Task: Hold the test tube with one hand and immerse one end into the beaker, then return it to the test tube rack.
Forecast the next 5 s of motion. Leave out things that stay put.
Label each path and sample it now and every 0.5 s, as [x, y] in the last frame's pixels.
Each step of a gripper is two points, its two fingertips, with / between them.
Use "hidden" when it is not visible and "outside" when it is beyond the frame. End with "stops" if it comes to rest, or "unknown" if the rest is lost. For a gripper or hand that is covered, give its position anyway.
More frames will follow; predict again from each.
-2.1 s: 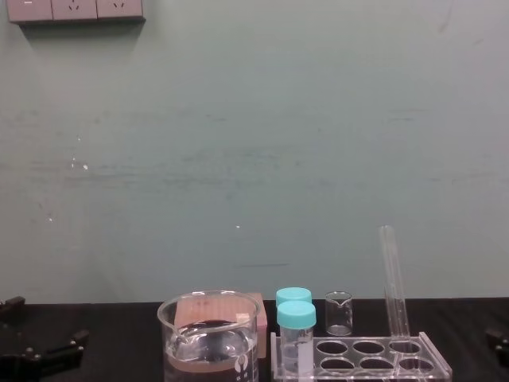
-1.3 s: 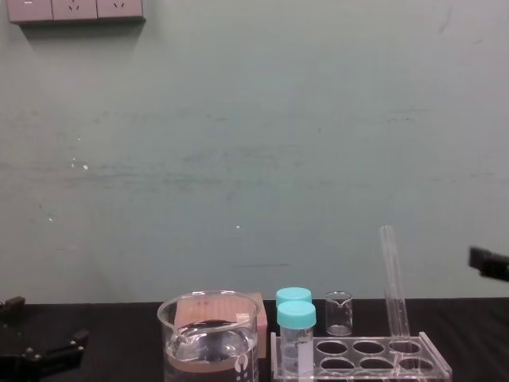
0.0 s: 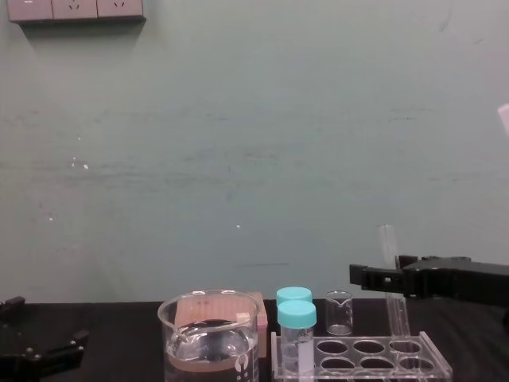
glass test tube: [397, 311] [397, 311] [397, 311] [396, 310] [393, 304] [397, 298] [402, 292] [408, 272] [421, 197] [435, 170] [444, 174]
right gripper: [353, 274]/[399, 263] [351, 280]/[398, 268] [360, 277]/[391, 269] [370, 275]/[382, 271] [367, 267]/[379, 263] [373, 261]/[384, 258] [378, 255]/[389, 252] [385, 234]/[396, 232] [401, 154]/[412, 153] [416, 128]/[427, 128] [424, 136]/[436, 136]

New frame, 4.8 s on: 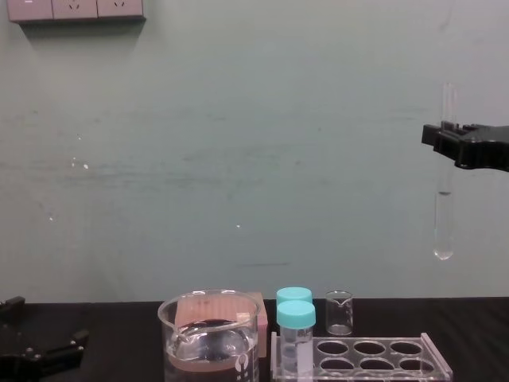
glass test tube: [445, 173] [443, 177] [441, 182] [442, 187] [442, 188] [396, 157] [276, 135] [212, 165] [214, 198] [215, 237] [220, 267]
right gripper: [425, 135]/[437, 135] [423, 139]/[434, 139] [421, 144]/[432, 144] [422, 148]/[433, 147] [422, 150]/[433, 149] [379, 120]/[390, 120] [260, 95]/[271, 95] [192, 119]/[204, 119] [192, 151]/[203, 149] [192, 191]/[203, 189] [195, 221]/[207, 218]

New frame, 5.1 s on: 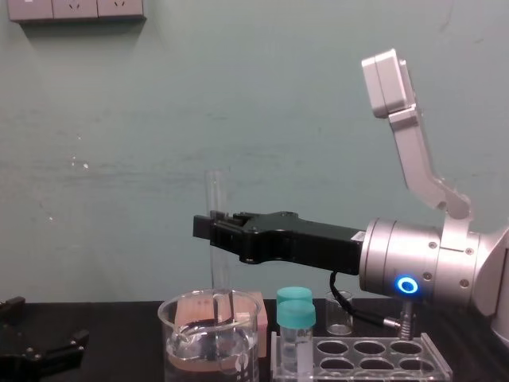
glass test tube: [221, 273] [215, 276] [213, 275] [214, 277] [216, 280] stops
right gripper: [196, 226]/[208, 223] [191, 229]/[202, 226] [190, 228]/[201, 225] [189, 231]/[200, 228] [191, 233]/[202, 230] stops

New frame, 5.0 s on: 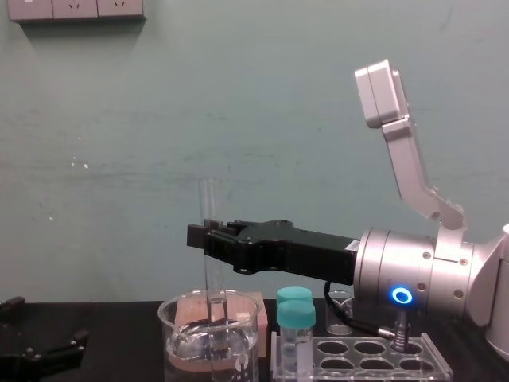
glass test tube: [215, 282] [215, 282] [215, 271] [225, 208] [271, 116] [365, 162] [405, 213] [413, 245] [412, 258] [412, 269] [412, 279]
right gripper: [190, 236]/[201, 232] [190, 236]/[201, 232] [190, 225]/[201, 222] [202, 162]/[213, 160] [251, 68]/[262, 68] [345, 115]/[357, 116] [385, 169]/[396, 168] [393, 201]/[404, 199] [392, 215]/[403, 212] [391, 225]/[402, 223] [390, 236]/[401, 233]

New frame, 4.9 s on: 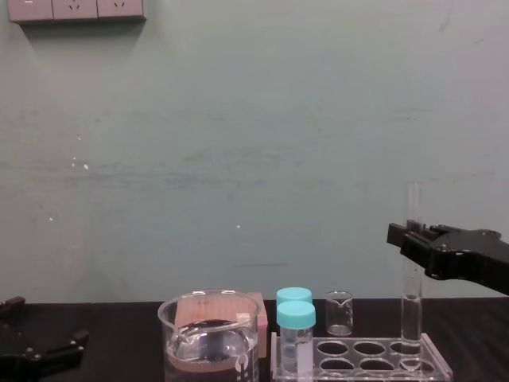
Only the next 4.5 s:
glass test tube: [412, 277] [411, 289] [410, 300] [406, 308] [402, 313] [397, 313] [392, 313] stops
right gripper: [391, 233]/[402, 231] [389, 246]/[400, 243] [387, 258]/[398, 255] [383, 268]/[394, 265] [378, 275]/[394, 270] [374, 278]/[400, 269] [370, 280]/[405, 268] [394, 254]/[441, 241] [474, 263]/[507, 251] [482, 301]/[507, 286]

